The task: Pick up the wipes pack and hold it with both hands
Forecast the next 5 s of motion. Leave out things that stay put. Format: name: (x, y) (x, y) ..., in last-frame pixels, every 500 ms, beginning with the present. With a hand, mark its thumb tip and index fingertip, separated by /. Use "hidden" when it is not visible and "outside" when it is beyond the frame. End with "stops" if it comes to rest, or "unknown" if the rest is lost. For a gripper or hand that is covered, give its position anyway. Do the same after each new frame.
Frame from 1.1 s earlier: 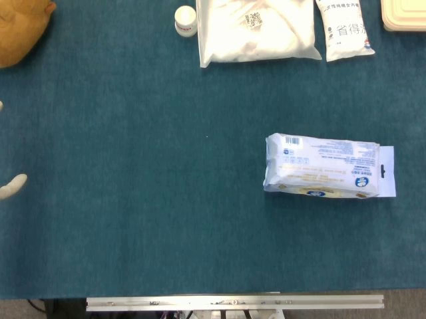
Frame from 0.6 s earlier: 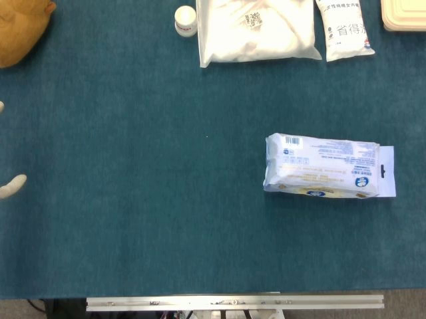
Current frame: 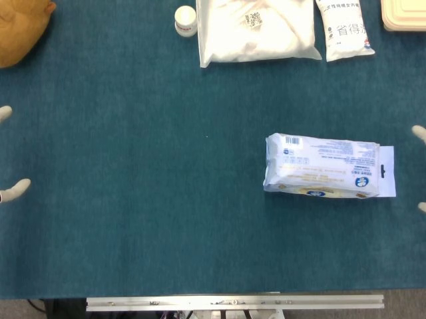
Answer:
lavender wipes pack: (328, 167) (328, 167) (328, 167) (318, 160) (301, 148) (257, 136) (195, 140) (170, 129) (158, 127) (161, 122) (154, 123)
left robot hand: (28, 181)/(10, 109) (23, 183)/(4, 111) (20, 183)/(2, 112) (27, 180)/(12, 107) (37, 174)/(27, 99) (74, 173)/(79, 90) (98, 169)/(111, 88) (97, 160)/(102, 76) (100, 166)/(108, 81) (107, 173)/(115, 86) (114, 169)/(120, 83)
right robot hand: (420, 205)/(414, 128) (392, 200)/(387, 128) (371, 200)/(372, 130) (352, 189)/(353, 125) (338, 177)/(331, 117) (299, 160)/(284, 100) (245, 161)/(223, 99) (220, 152)/(201, 90) (204, 149)/(188, 88) (203, 144)/(190, 83) (197, 147)/(184, 86)

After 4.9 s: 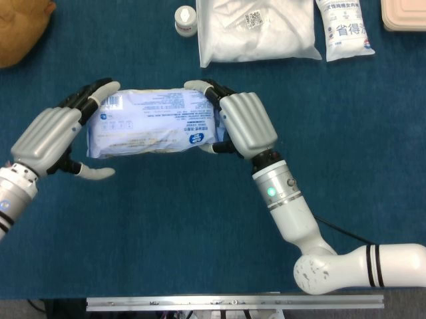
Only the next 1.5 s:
lavender wipes pack: (156, 122) (147, 126) (145, 133) (132, 126)
left robot hand: (113, 171)/(118, 84) (120, 159)/(124, 77) (116, 156)/(126, 102) (103, 151)/(107, 97)
right robot hand: (198, 146)/(186, 85) (190, 152)/(176, 92) (186, 158)/(174, 98) (202, 156)/(185, 88)

